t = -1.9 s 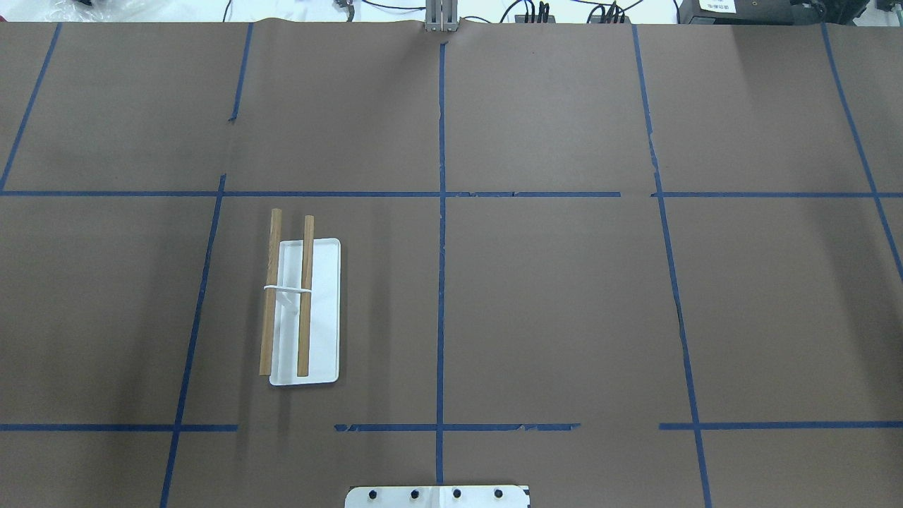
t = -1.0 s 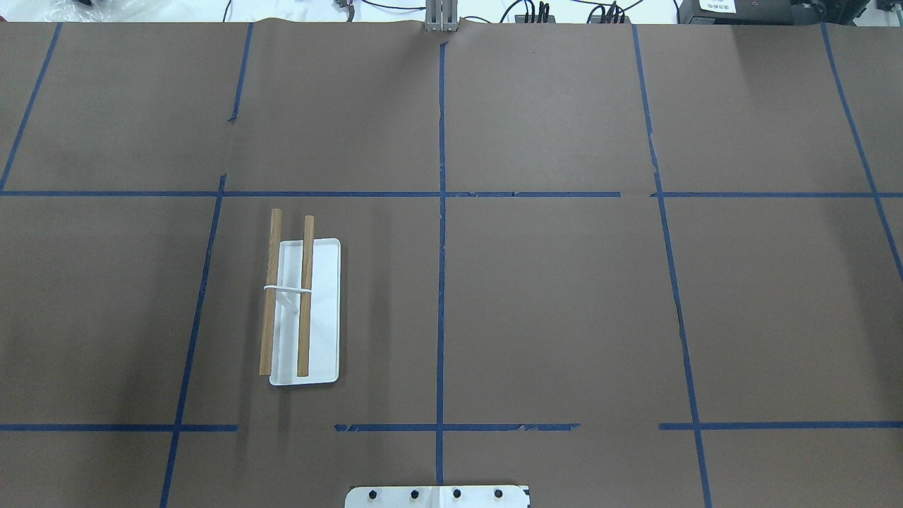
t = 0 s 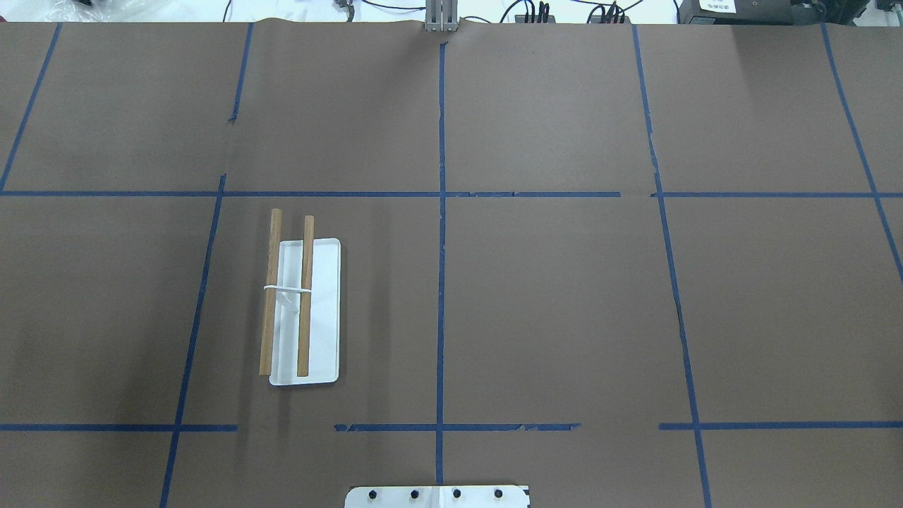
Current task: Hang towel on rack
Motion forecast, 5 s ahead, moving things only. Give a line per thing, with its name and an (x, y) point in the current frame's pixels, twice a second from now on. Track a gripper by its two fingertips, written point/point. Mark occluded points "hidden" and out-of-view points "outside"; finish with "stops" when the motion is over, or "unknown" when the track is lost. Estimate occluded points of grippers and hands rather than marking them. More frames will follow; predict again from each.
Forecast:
purple towel: hidden hidden hidden (899, 236) (883, 217) (860, 137) (716, 110) (614, 114) (532, 133) (465, 149) (455, 154)
robot's left gripper: outside outside outside outside outside outside outside (58, 69)/(106, 58) (218, 107)/(262, 72) (324, 137)/(365, 88) (367, 153)/(408, 101)
robot's right gripper: outside outside outside outside outside (871, 119)/(873, 119) (731, 73)/(733, 73) (587, 90)/(589, 91) (506, 114)/(508, 115) (472, 133)/(474, 135) (462, 134)/(465, 135)

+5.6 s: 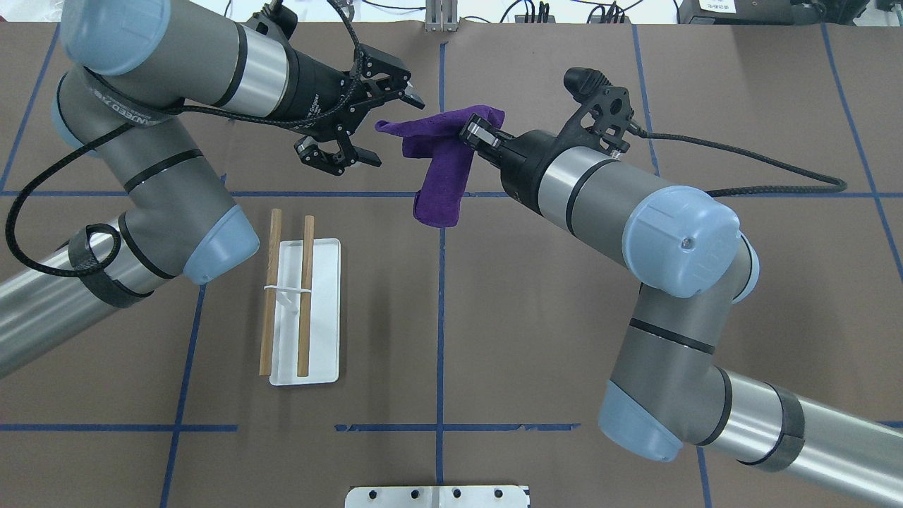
purple towel: (442, 159) (442, 162) (443, 165) (430, 174) (406, 187) (410, 186) (417, 183) (398, 209) (367, 248) (338, 280) (314, 282)
robot's left gripper: (380, 159)/(421, 108) (388, 155)/(423, 112) (410, 136)/(412, 133) (410, 134)/(411, 133) (409, 127)/(410, 126) (415, 117)/(416, 116) (408, 94)/(409, 92) (389, 133)/(390, 131) (343, 172)/(344, 170) (273, 217)/(273, 215) (207, 221)/(207, 219)
robot's right gripper: (461, 135)/(463, 137) (458, 138)/(461, 139) (460, 137)/(462, 139) (453, 142)/(460, 147) (465, 163)/(509, 188) (539, 172)/(590, 189) (645, 141)/(702, 151) (795, 137)/(856, 128) (889, 152)/outside outside outside

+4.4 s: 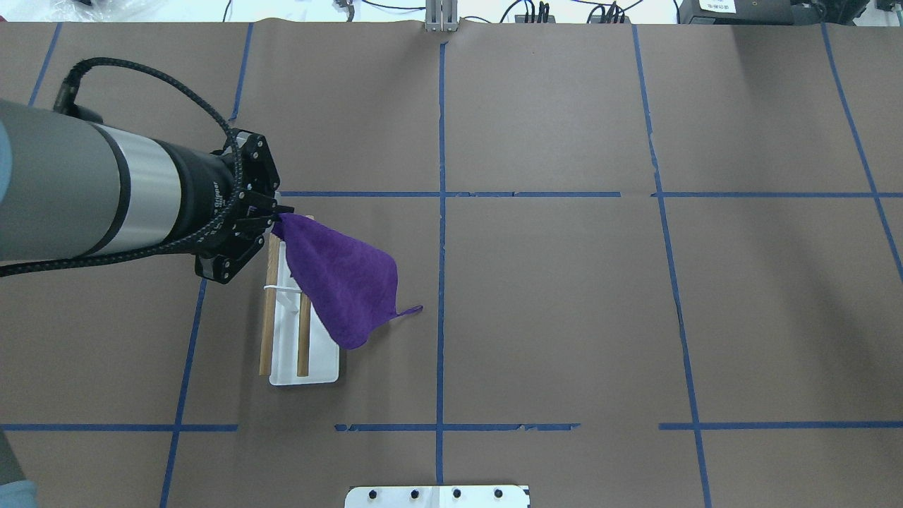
purple towel: (343, 279) (319, 282) (295, 284) (287, 287) (294, 290) (301, 293) stops
robot's left gripper: (290, 212)/(290, 210) (216, 221)/(217, 219) (178, 220)/(178, 218) (152, 240)/(168, 215) (98, 251)/(153, 208) (16, 192)/(94, 170) outside outside outside outside outside

